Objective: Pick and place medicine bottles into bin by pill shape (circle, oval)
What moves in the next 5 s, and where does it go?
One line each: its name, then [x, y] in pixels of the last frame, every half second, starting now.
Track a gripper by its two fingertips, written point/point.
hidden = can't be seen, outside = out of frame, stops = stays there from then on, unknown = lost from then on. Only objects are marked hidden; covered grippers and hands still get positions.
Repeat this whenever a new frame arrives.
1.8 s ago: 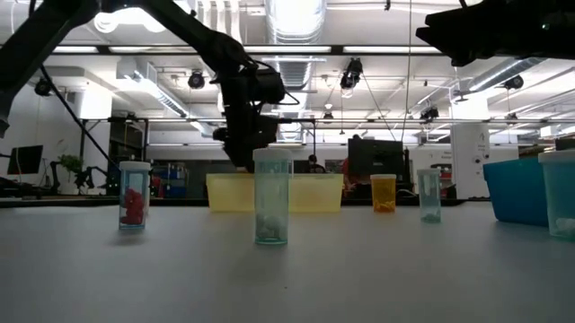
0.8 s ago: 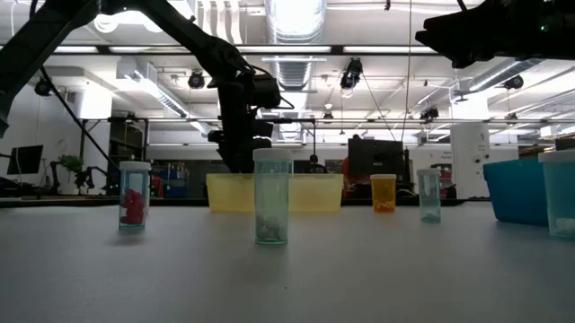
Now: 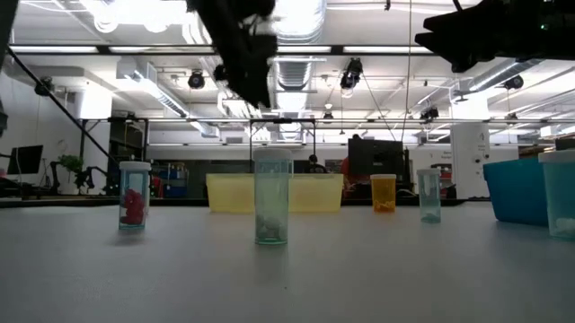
robot's left gripper: [256, 106]/[264, 105] [272, 43]/[272, 37] [261, 44]/[260, 39] [246, 49]/[247, 48] [244, 50]/[244, 49] stops
robot's right gripper: [422, 25]/[414, 39] [419, 43]/[412, 62] [411, 33]/[407, 59] [394, 58]/[401, 82] [407, 80]/[425, 94] [416, 117]/[435, 124] [419, 137]/[437, 141] [421, 154]/[438, 154] [416, 157]/[434, 157] [415, 171]/[431, 169] [413, 183]/[427, 179]

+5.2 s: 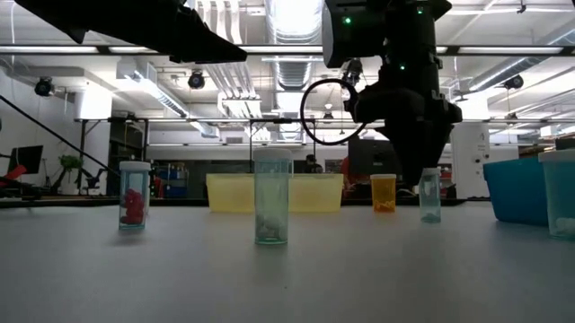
small teal pill bottle: [429, 196] [429, 196] [427, 173] hidden hidden hidden hidden hidden hidden hidden hidden
robot's right gripper: [414, 182]/[425, 179] [417, 181]/[423, 180] [415, 159]/[422, 159] [470, 80]/[472, 87] outside outside outside outside outside [573, 170]/[573, 168] [567, 163]/[563, 160]

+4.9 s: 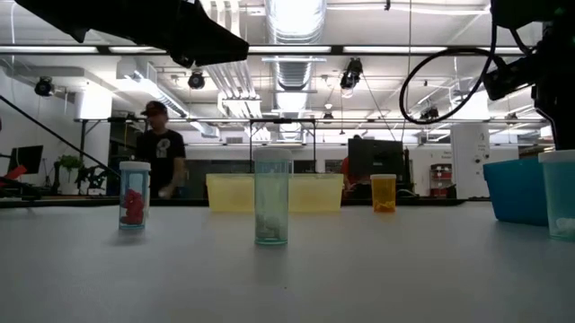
clear pill bottle with white cap: [140, 195] [140, 195] [140, 195] [140, 195] [140, 195] [140, 195] [141, 195] [153, 186] [210, 140] [262, 123] hidden
robot's left gripper: [244, 51]/[245, 45] [245, 45]/[248, 33] [248, 22]/outside [216, 90]/[222, 72] [162, 143]/[179, 139] [142, 164]/[160, 164] [134, 180]/[151, 183] [139, 183]/[146, 184] [195, 140]/[202, 138] [256, 109]/[261, 106] [276, 138]/[281, 137]
robot's right gripper: [571, 164]/[568, 161] [499, 134]/[497, 133] [417, 71]/[417, 72] [398, 46]/[393, 50] [398, 44]/[394, 49] [401, 52]/[396, 55] [401, 52]/[396, 55] [402, 54]/[397, 57] [401, 58]/[396, 60] stops

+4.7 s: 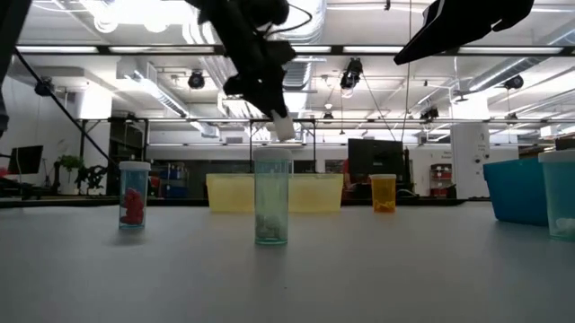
robot's left gripper: [273, 115]/[279, 114] [269, 155]/[275, 155] [266, 172]/[271, 173] [263, 174]/[269, 175] [262, 175]/[268, 176] [260, 174]/[270, 176] [276, 123]/[284, 123] [287, 83]/[289, 80] [269, 62]/[266, 58] [258, 61]/[255, 59] [258, 60]/[255, 58]
robot's right gripper: [400, 60]/[396, 62] [401, 61]/[396, 63] [401, 61]/[396, 63] [401, 61]/[396, 63] [401, 61]/[396, 63] [401, 61]/[396, 63] [400, 60]/[397, 63] [408, 82]/[408, 88] [422, 49]/[417, 71] outside/[447, 26] [492, 16]/[471, 48]

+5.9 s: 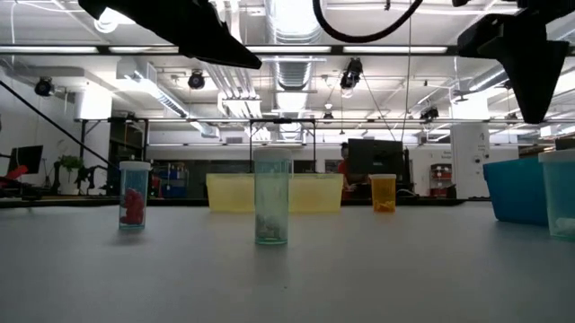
large teal pill bottle: [564, 195] [564, 195] [564, 195] [566, 191] [571, 110] [573, 62] hidden hidden hidden hidden hidden
robot's right gripper: outside/[536, 121] outside/[538, 161] outside/[547, 166] outside/[551, 161] outside/[556, 67] outside outside outside outside outside/[564, 119] [464, 49]/[452, 62]

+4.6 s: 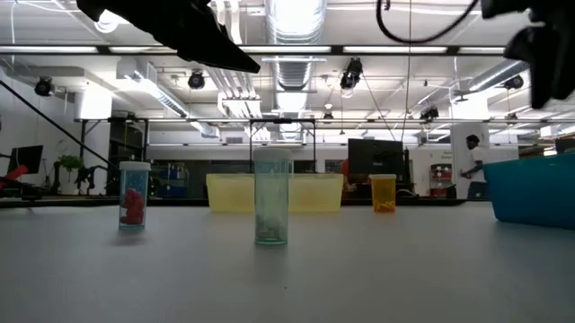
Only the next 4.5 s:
robot's left gripper: [256, 65]/[253, 64] [256, 65]/[253, 64] [255, 66]/[254, 62] [252, 56]/[251, 44] [245, 62]/[249, 43] [214, 76]/[219, 58] [164, 100]/[151, 90] [152, 125]/[129, 117] [152, 165]/[127, 167] [150, 166]/[135, 168]
robot's right gripper: [560, 96]/[539, 105] [443, 45]/[433, 56] [364, 11]/[356, 22] [355, 55]/[350, 59] [381, 33]/[375, 38] [389, 25]/[382, 31] [389, 28]/[382, 33] stops

